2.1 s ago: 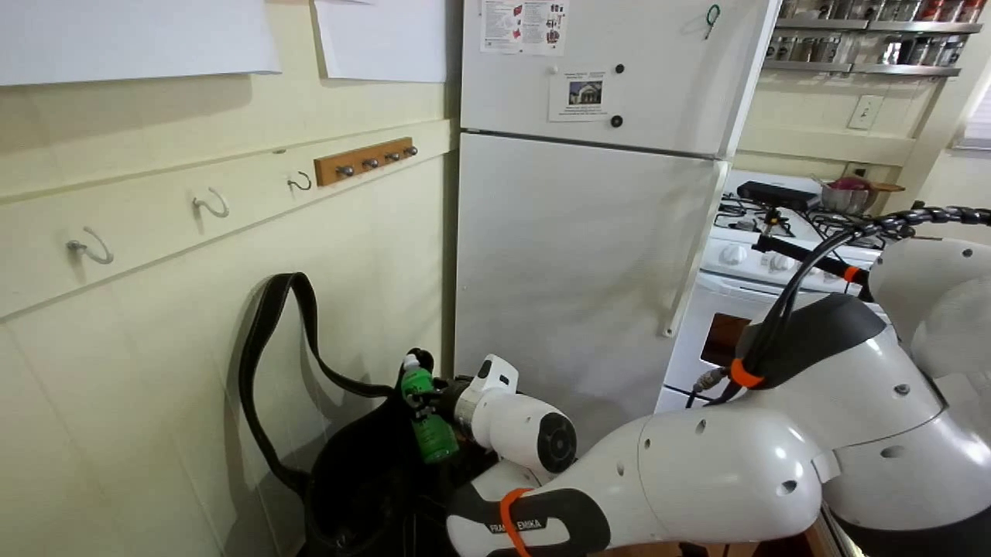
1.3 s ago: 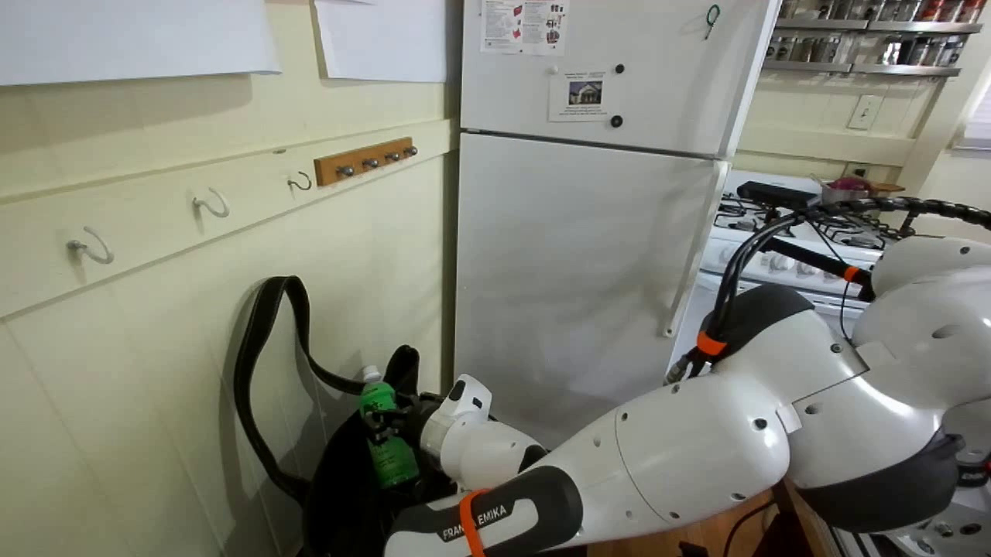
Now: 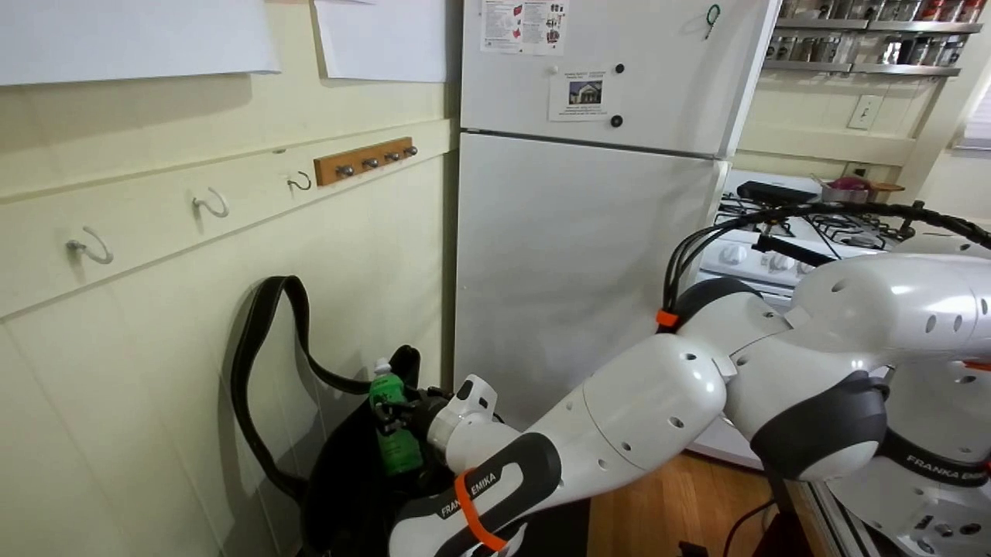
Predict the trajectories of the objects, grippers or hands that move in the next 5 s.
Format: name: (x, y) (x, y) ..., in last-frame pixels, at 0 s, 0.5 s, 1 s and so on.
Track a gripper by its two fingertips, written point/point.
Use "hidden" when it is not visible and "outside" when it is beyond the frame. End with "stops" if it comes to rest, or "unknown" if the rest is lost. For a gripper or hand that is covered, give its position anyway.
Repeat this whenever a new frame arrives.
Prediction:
green tea bottle: (393, 419) (394, 425) (399, 425) (403, 425) (406, 425) (409, 421) stops
gripper: (403, 391)/(376, 401) (402, 396)/(375, 407) (407, 397)/(381, 409) (412, 398)/(386, 411) (412, 396)/(386, 409) (416, 389)/(390, 404) (419, 393)/(393, 408) (416, 390)/(391, 406) (423, 385)/(388, 408) (426, 379)/(388, 405) (416, 377)/(377, 403)

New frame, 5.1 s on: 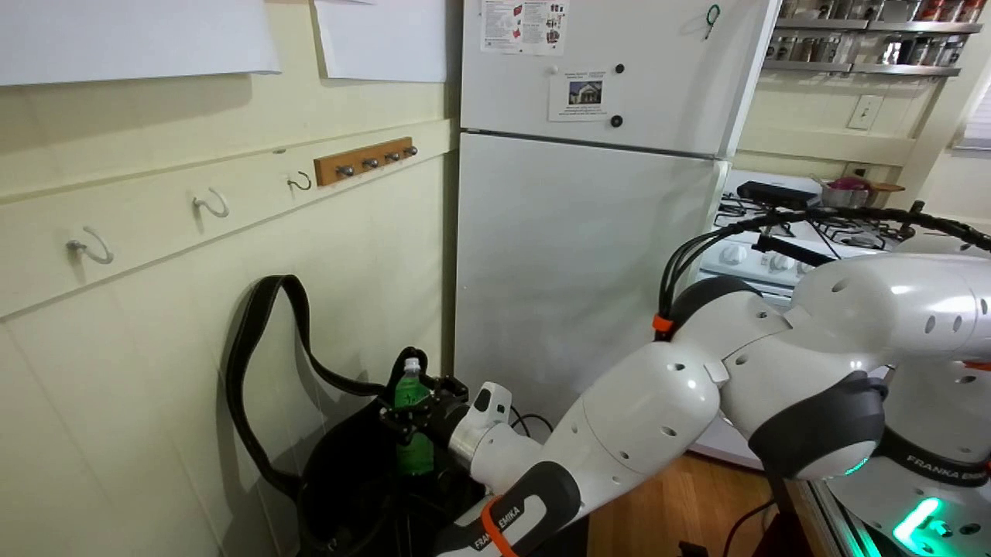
gripper: (416, 378)/(377, 403) (421, 379)/(383, 403) (426, 364)/(388, 385) (432, 355)/(395, 377) (462, 340)/(428, 360) (486, 327)/(456, 345) (486, 310)/(458, 325) (480, 308)/(452, 318) (481, 289)/(454, 284) (502, 290)/(472, 284) (506, 313)/(476, 311)

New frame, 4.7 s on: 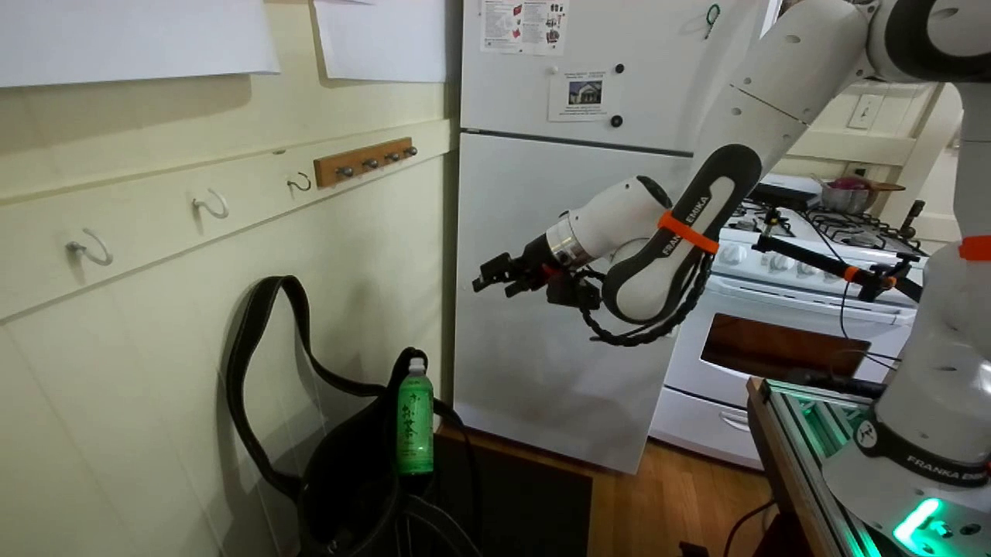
gripper: (504, 293)/(475, 288) (506, 316)/(476, 314) (502, 322)/(473, 322) (501, 327)/(473, 337) (492, 313)/(467, 326) (474, 326)/(447, 339) (460, 340)/(430, 352) (446, 347)/(416, 357) (426, 357)/(411, 362) (433, 356)/(401, 367) (421, 361)/(402, 367)

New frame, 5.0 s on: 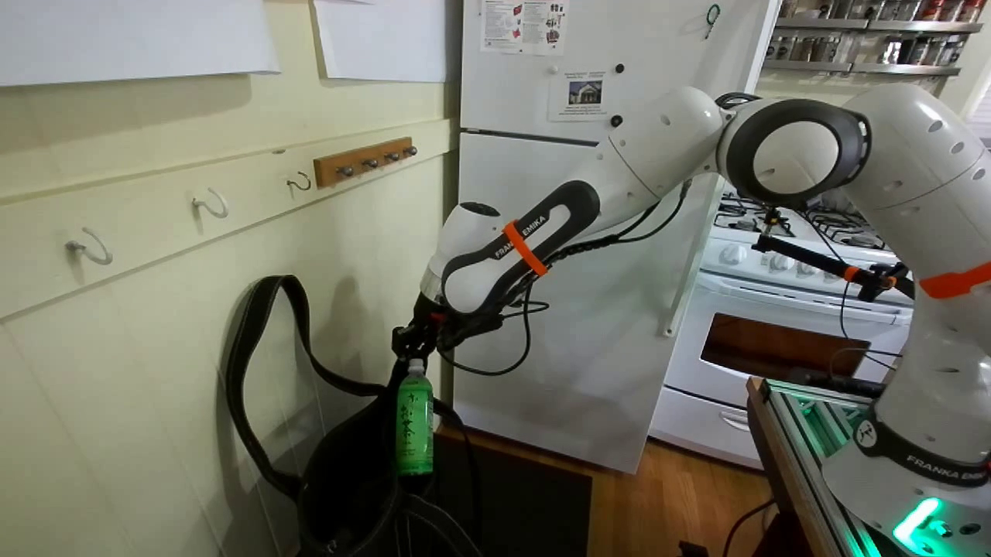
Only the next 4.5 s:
green tea bottle: (415, 421) (412, 429) (407, 434) (406, 442) (412, 445) stops
gripper: (421, 361)/(402, 367) (412, 367)/(401, 371) (396, 369)/(385, 374) (383, 392)/(373, 399) (397, 412)/(387, 421) (413, 406)/(403, 414) (410, 389)/(387, 405) (424, 356)/(393, 377) (468, 339)/(447, 363) (497, 328)/(486, 354)

